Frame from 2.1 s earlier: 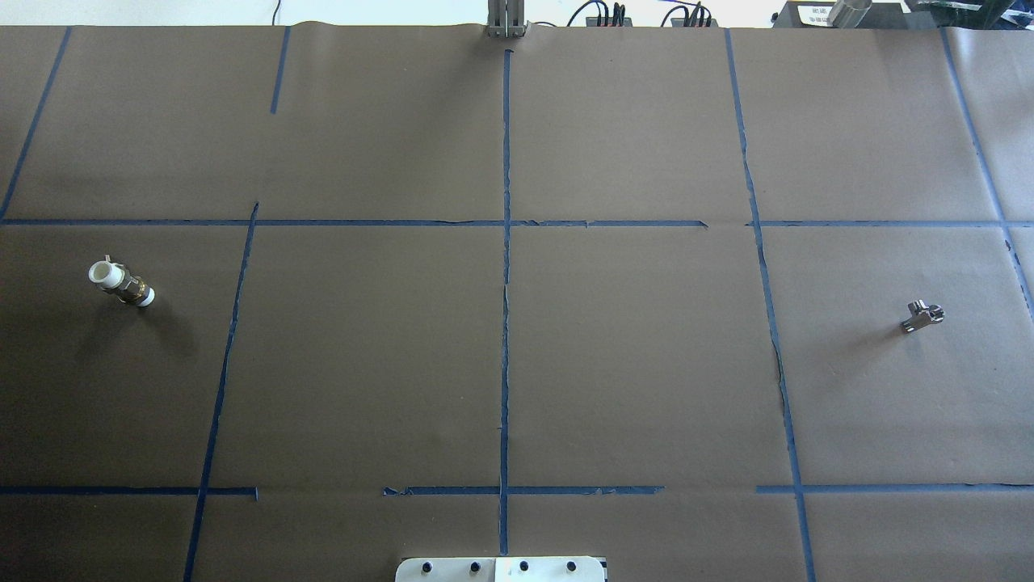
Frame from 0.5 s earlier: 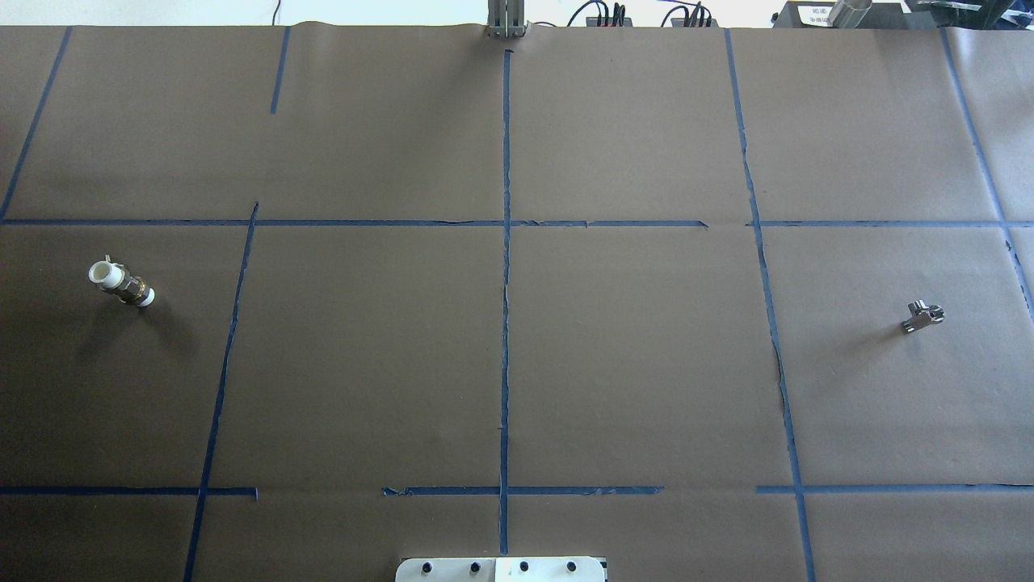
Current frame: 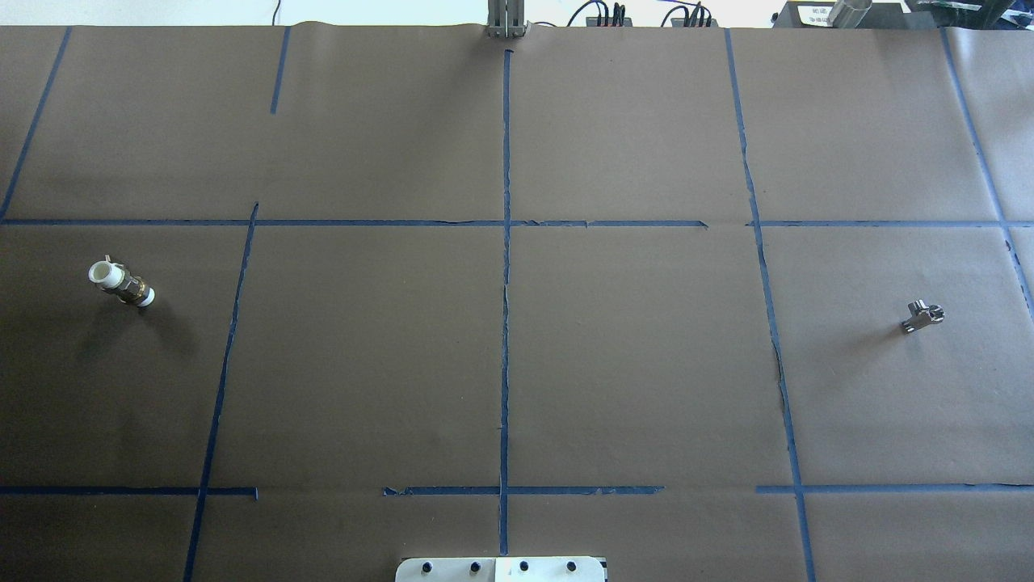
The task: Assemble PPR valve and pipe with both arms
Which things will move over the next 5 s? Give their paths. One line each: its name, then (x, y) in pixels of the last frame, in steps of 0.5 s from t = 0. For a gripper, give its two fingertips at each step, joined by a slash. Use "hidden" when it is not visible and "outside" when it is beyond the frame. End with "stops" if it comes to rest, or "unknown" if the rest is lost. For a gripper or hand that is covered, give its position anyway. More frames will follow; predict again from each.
white and brass PPR valve: (123, 283) (123, 283) (123, 283) (123, 283) (124, 283) (130, 279) (195, 277) (323, 281) (416, 282) (514, 291) (512, 296)
robot's left gripper: outside (20, 266)/(84, 268) (63, 277)/(125, 279) (79, 276)/(138, 279) (101, 280)/(129, 282) (107, 277)/(130, 278) (150, 253)/(176, 251) (306, 279)/(333, 274) (448, 279)/(474, 272) (502, 287)/(525, 281) (502, 292)/(526, 285)

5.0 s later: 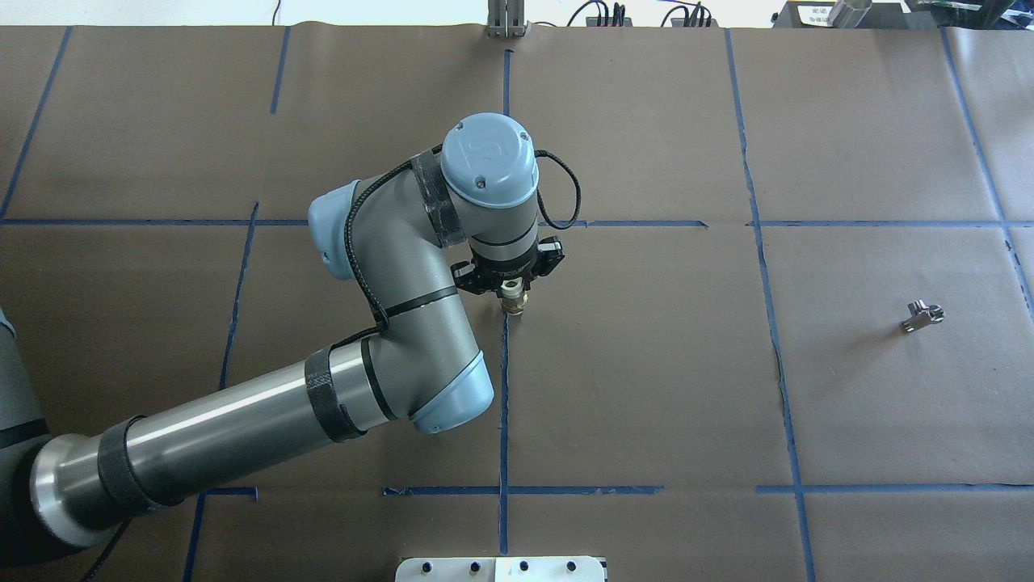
robot's left gripper: (502, 292)/(525, 285) (497, 293)/(520, 286) (486, 296)/(521, 286) (465, 293)/(528, 277) (351, 284)/(417, 286) (166, 239)/(229, 255) outside/(8, 237) outside outside outside outside
robot's right gripper: outside outside outside outside outside outside outside outside (949, 250)/(1002, 245) (913, 276)/(967, 268) (904, 297)/(957, 286)

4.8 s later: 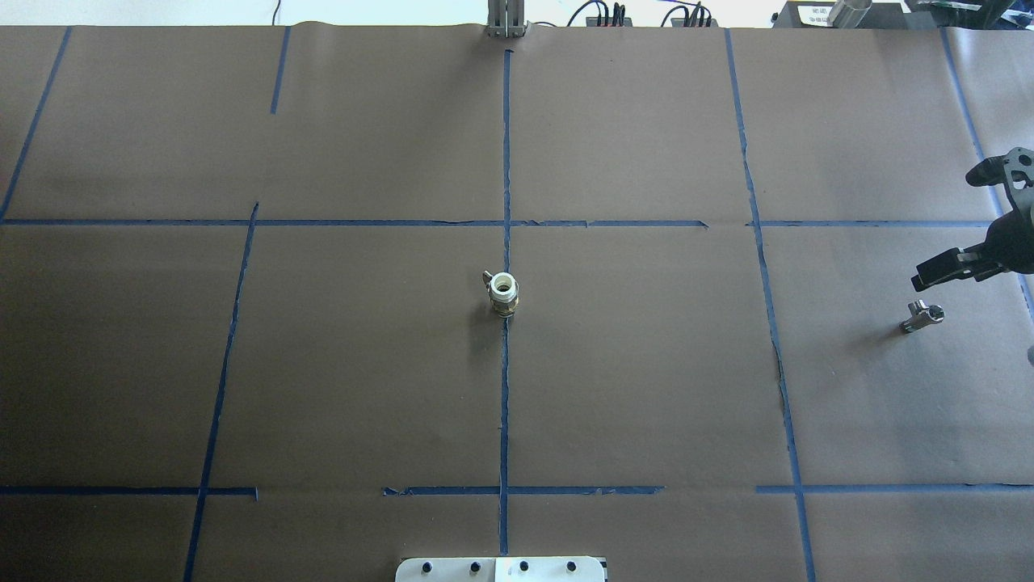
small chrome pipe fitting: (923, 317) (923, 317) (923, 317) (923, 316) (924, 313) (903, 293) (826, 240) (738, 225) (634, 250) (530, 275) hidden
robot's right gripper: (906, 291)/(959, 281) (900, 311)/(953, 300) (899, 322)/(952, 310) (903, 325)/(950, 314) (914, 324)/(930, 320) (897, 309)/(913, 306) (810, 252)/(828, 252) (668, 231)/(687, 238) (564, 247)/(581, 259) (514, 277)/(530, 291) (494, 273)/(509, 287)

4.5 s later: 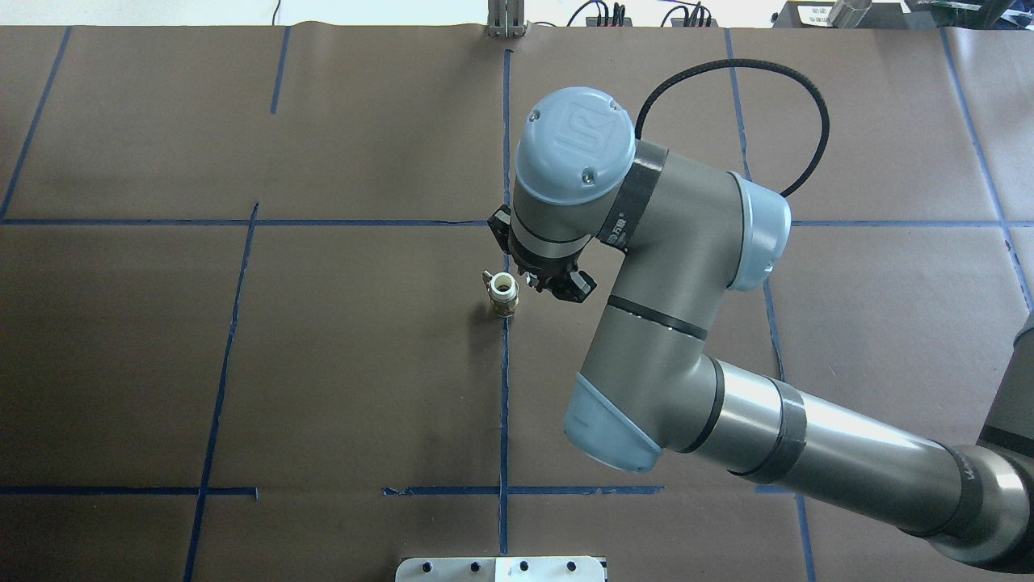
small chrome pipe fitting: (530, 275) hidden hidden hidden hidden hidden hidden hidden (504, 280) stops
robot's right gripper: (515, 277)/(530, 291) (494, 273)/(509, 287) (489, 271)/(504, 284) (488, 274)/(503, 288) (489, 280)/(504, 293) (492, 284)/(506, 297) (494, 286)/(509, 298) (491, 283)/(514, 301) (476, 262)/(528, 300) (509, 216)/(568, 246) (621, 148)/(685, 165)

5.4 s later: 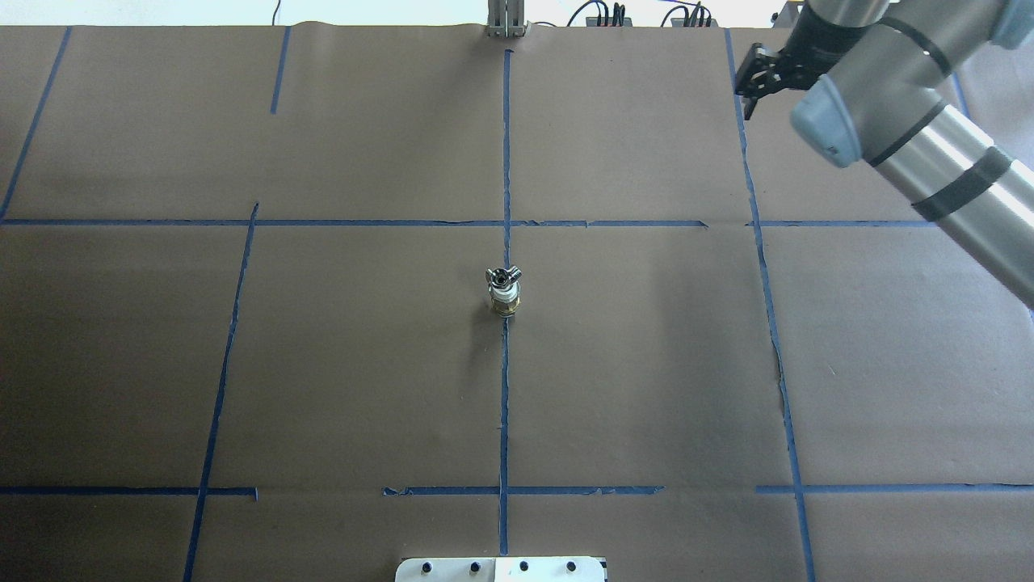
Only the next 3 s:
robot's right gripper: (743, 122)/(809, 129) (944, 159)/(1007, 152) outside outside stops

